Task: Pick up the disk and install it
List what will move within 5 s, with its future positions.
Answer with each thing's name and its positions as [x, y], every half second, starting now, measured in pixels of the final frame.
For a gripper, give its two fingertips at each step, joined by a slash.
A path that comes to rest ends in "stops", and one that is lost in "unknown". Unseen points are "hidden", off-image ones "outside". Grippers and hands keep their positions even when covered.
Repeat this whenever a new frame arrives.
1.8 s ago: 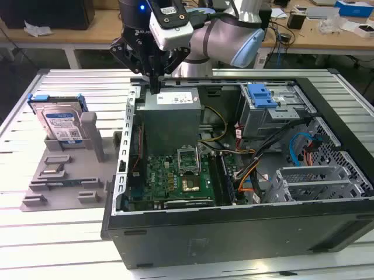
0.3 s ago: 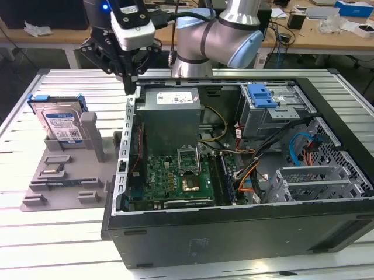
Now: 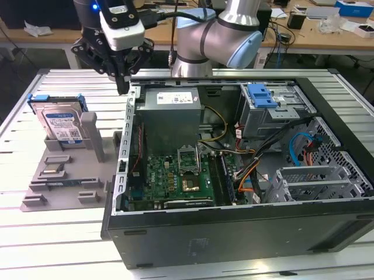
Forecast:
gripper: [140, 99]/[140, 99] [129, 100]/[128, 100] [122, 100]/[121, 100] [116, 101]/[116, 101] [110, 101]/[109, 101] [101, 102]/[101, 102] [93, 102]/[93, 102] [87, 103]/[87, 103] [79, 103]/[79, 103] [72, 104]/[71, 104] [64, 105]/[64, 105]

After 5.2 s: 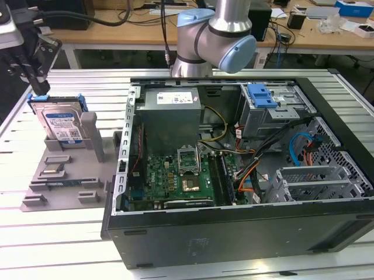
gripper: [62, 105]/[62, 105] [55, 105]/[55, 105] [50, 106]/[49, 106] [44, 106]/[43, 106] [36, 107]/[35, 107] [31, 107]/[30, 107] [23, 108]/[22, 108] stops

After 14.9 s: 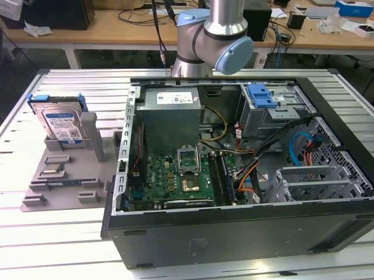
gripper: [16, 108]/[16, 108] [15, 108]/[15, 109] [15, 109]/[15, 109] [17, 105]/[13, 112] [19, 101]/[10, 115] [19, 100]/[10, 116] [25, 100]/[17, 116] [30, 96]/[23, 112] [33, 94]/[26, 110] stops

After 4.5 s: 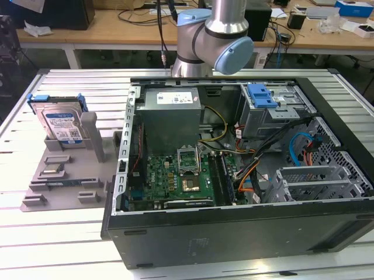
gripper: [34, 94]/[27, 109] [35, 95]/[28, 110] [37, 97]/[30, 112] [38, 98]/[32, 113] [39, 99]/[32, 114] [40, 100]/[33, 115] [41, 101]/[34, 116] [41, 102]/[35, 117] [42, 103]/[36, 118] [43, 105]/[37, 120] [45, 108]/[39, 123]

